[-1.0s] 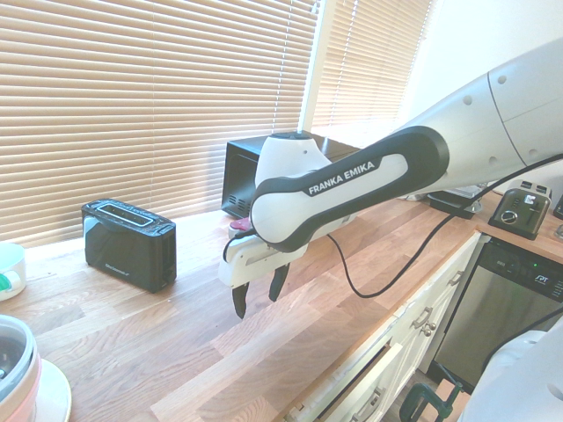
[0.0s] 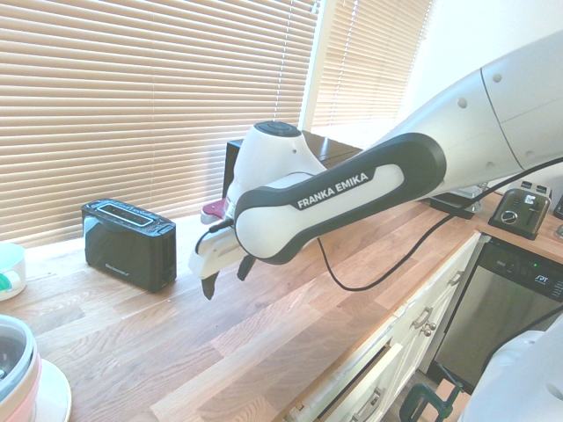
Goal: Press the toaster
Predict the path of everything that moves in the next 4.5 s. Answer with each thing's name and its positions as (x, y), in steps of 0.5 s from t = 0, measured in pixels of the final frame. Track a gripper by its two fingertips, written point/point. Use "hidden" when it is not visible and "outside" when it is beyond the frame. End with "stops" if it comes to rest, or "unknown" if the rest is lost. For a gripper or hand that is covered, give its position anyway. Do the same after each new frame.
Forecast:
robot gripper: (209, 299)/(241, 280) (165, 262)/(199, 245) (142, 239)/(176, 224) (151, 235)/(184, 222) (158, 233)/(186, 222) (161, 235)/(175, 229) (164, 234)/(167, 233) (165, 229)/(169, 227) (166, 229)/(169, 228) (164, 235)/(167, 233)

